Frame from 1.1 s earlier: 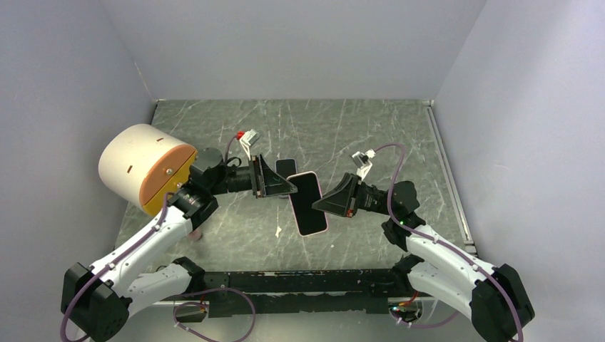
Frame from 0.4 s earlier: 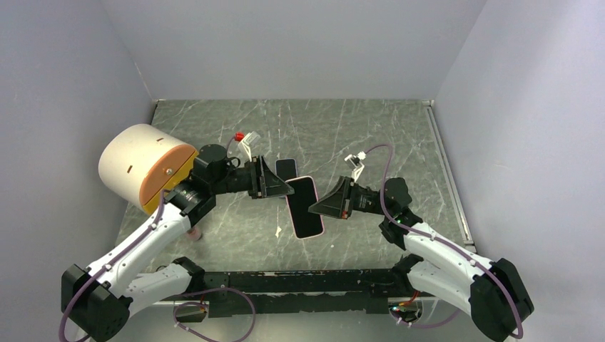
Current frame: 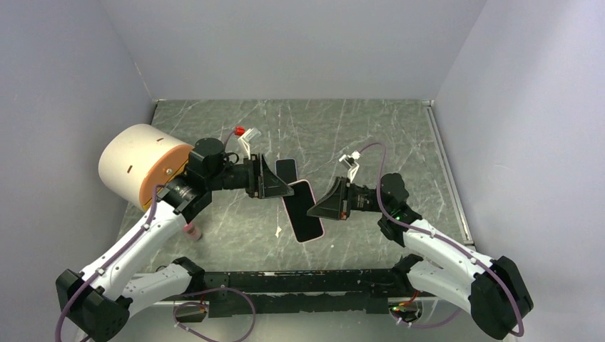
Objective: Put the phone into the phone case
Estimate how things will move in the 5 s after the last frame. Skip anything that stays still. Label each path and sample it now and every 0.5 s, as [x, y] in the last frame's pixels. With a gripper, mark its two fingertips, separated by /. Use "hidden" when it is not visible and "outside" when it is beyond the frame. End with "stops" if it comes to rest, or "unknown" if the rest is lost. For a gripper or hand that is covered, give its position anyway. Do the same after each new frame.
black phone in pink case: [302, 211] [297, 225] [294, 227] [293, 223] [295, 212] [297, 201] [298, 198] [308, 192] [319, 185] [319, 177] [318, 175]
robot's left gripper: [286, 190]/[293, 191] [291, 197]/[296, 198] [293, 199]/[293, 199] [286, 193]/[292, 197] [275, 189]/[288, 190] [277, 190]/[290, 188] [288, 188]/[288, 188] [267, 189]/[286, 190] [247, 195]/[268, 203] stops
robot's right gripper: [307, 212]/[307, 211] [302, 225]/[302, 224] [300, 227]/[300, 226] [296, 222]/[296, 221] [300, 211]/[301, 210] [303, 202]/[304, 201] [303, 199]/[304, 199] [313, 188]/[315, 188] [322, 184]/[324, 184] [319, 174]/[321, 175] [320, 173]/[322, 174]

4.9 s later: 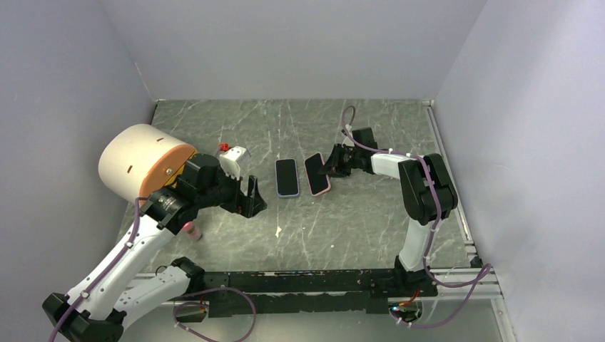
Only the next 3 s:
robot's left gripper: [244, 196]/[266, 205] [244, 196]/[266, 205] [244, 195]/[265, 205] [243, 195]/[265, 203] [239, 183]/[264, 186] [234, 176]/[259, 176] [232, 176]/[257, 177]
robot's right gripper: [320, 173]/[322, 174] [321, 174]/[323, 175] [326, 175]/[333, 177] [331, 161]/[352, 167] [347, 163]/[369, 164] [350, 172]/[371, 173] [349, 173]/[370, 176]

